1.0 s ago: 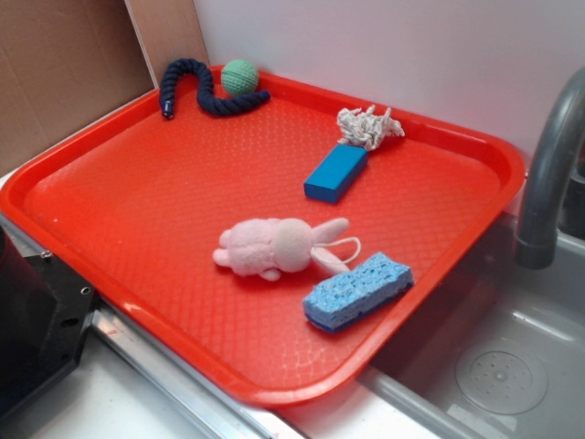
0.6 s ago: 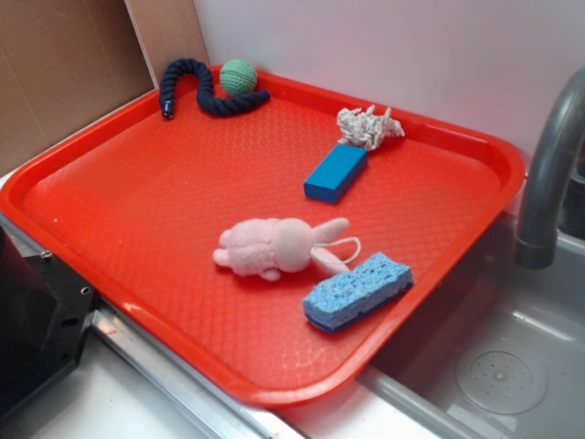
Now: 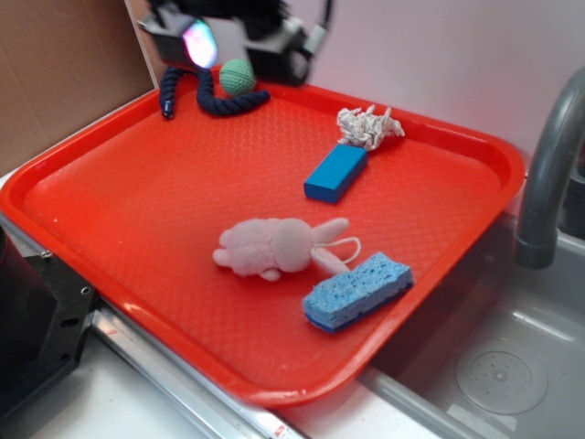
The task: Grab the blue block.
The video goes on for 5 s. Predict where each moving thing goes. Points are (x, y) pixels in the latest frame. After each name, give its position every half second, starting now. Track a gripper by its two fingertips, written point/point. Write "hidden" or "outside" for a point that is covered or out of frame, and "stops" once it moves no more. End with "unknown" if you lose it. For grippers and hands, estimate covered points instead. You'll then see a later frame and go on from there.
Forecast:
robot's right gripper: (201, 67)/(275, 77) (263, 141)/(332, 154) (280, 180)/(346, 191) (301, 198)/(349, 208) (250, 116)/(270, 119) (260, 30)/(288, 28) (249, 99)/(314, 98) (248, 133)/(319, 134) (262, 113)/(332, 116) (319, 141)/(389, 137) (308, 166)/(377, 168)

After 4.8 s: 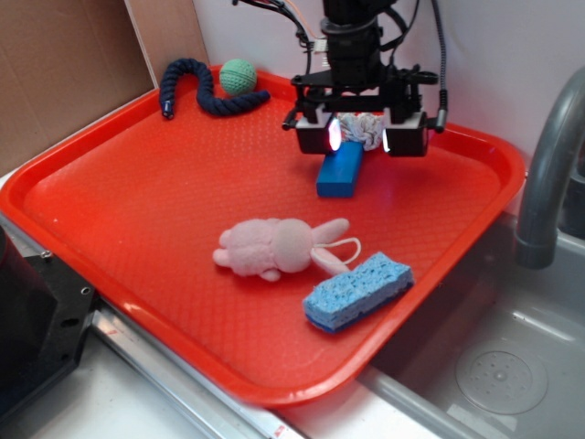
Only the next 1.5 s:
blue block: (339, 168) (319, 159) (257, 119) (196, 80)
robot's right gripper: (327, 155)/(396, 154) (291, 174)/(358, 178) (310, 174)/(359, 179) (221, 95)/(263, 101)

